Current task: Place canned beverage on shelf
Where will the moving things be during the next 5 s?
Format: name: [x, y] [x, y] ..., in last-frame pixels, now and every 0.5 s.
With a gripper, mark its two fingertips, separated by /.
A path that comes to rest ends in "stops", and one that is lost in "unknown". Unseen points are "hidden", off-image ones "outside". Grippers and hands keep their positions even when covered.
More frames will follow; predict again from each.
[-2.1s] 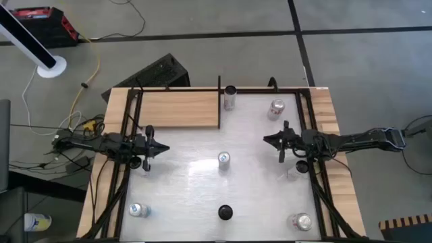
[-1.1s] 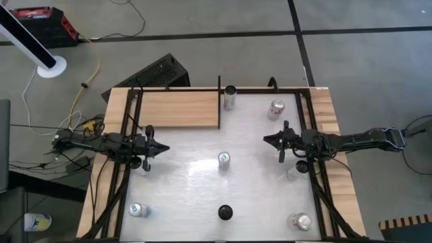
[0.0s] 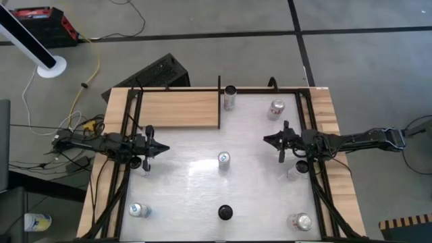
silver and red soda can: [276, 109] [276, 109] [276, 109] [276, 109] [276, 109] [276, 109] [276, 109] [276, 108] [264, 102] [234, 88] [205, 90]
robot's left gripper: [170, 148]/[170, 148] [170, 147]/[170, 147] [163, 127]/[163, 127] [161, 121]/[164, 125] [154, 111]/[162, 121] [157, 113]/[164, 124] stops
robot's right gripper: [263, 139]/[264, 137] [263, 139]/[264, 137] [267, 123]/[267, 121] [265, 107]/[270, 101] [274, 100]/[287, 90] [273, 101]/[285, 93] [271, 109]/[283, 101] [272, 110]/[283, 103] [271, 104]/[280, 96] [243, 84]/[252, 72] [204, 91]/[210, 79]

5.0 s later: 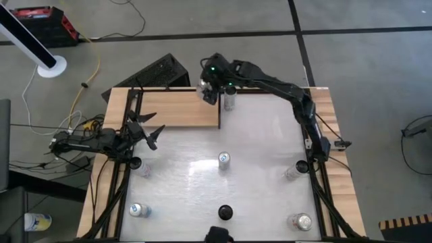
silver and red soda can: [205, 90] [202, 97] [202, 102] [203, 102] [203, 101] hidden hidden hidden hidden hidden hidden
robot's right gripper: [204, 91]/[210, 79] [201, 100]/[206, 89] [202, 107]/[205, 95] [202, 106]/[206, 93] [199, 110]/[200, 97] [198, 111]/[198, 111] [200, 109]/[200, 108] [203, 103]/[203, 103] [203, 96]/[204, 96] [204, 93]/[204, 93] [200, 103]/[201, 103]

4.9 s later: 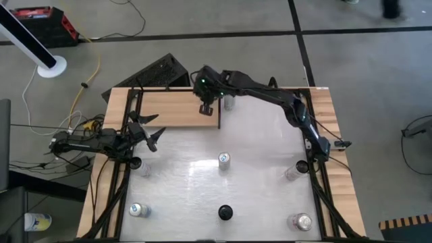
robot's left gripper: [158, 115]/[166, 127] [160, 117]/[167, 129] [165, 126]/[169, 139] [167, 131]/[169, 145] [168, 137]/[168, 152] [168, 137]/[168, 152] [168, 137]/[168, 152] [168, 138]/[168, 153] [168, 141]/[167, 157] stops
robot's right gripper: [200, 98]/[200, 98] [224, 141]/[224, 139] [233, 170]/[234, 168] [239, 196]/[246, 189] [280, 222]/[294, 218] [295, 219]/[309, 216] [301, 222]/[315, 219] [305, 225]/[318, 221] stops

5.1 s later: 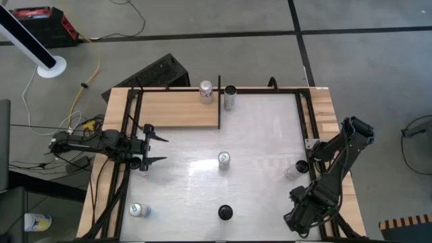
robot's right gripper: [305, 225]/[317, 219] [301, 223]/[312, 216] [302, 224]/[314, 219] [302, 224]/[314, 218] [304, 222]/[317, 218] [305, 224]/[319, 220] [307, 225]/[309, 224] [307, 223]/[320, 219] [298, 225]/[318, 220] [296, 229]/[316, 223] [294, 230]/[313, 223]

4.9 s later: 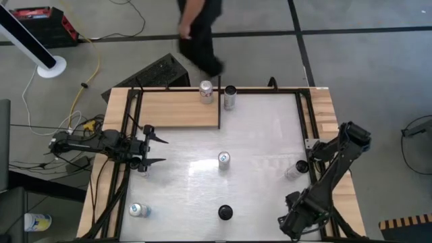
silver and red soda can: hidden hidden hidden hidden [265, 158] [261, 148] [257, 139] [255, 134] [254, 135] hidden hidden
robot's right gripper: [295, 230]/[314, 223] [294, 227]/[310, 220] [291, 223]/[306, 216] [274, 190]/[289, 183] [255, 147]/[267, 139] [256, 131]/[265, 121] [254, 133]/[263, 122] [250, 132]/[259, 122] [248, 130]/[257, 119] [246, 134]/[257, 124] [245, 130]/[259, 125]

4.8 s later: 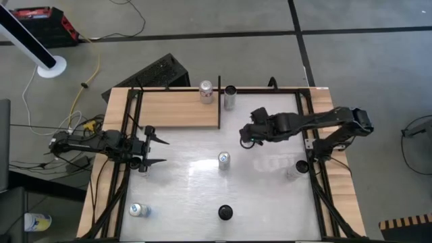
silver and red soda can: hidden hidden hidden hidden [254, 135] [254, 135] [247, 134] [230, 125] [210, 115] [195, 110] [199, 109]
robot's right gripper: [247, 128]/[261, 122] [246, 132]/[260, 127] [250, 130]/[265, 124] [251, 130]/[264, 124] [250, 133]/[263, 127] [247, 134]/[259, 127] [243, 136]/[254, 130] [229, 122]/[239, 111] [206, 117]/[213, 104] [192, 111]/[197, 98] [194, 110]/[199, 98]

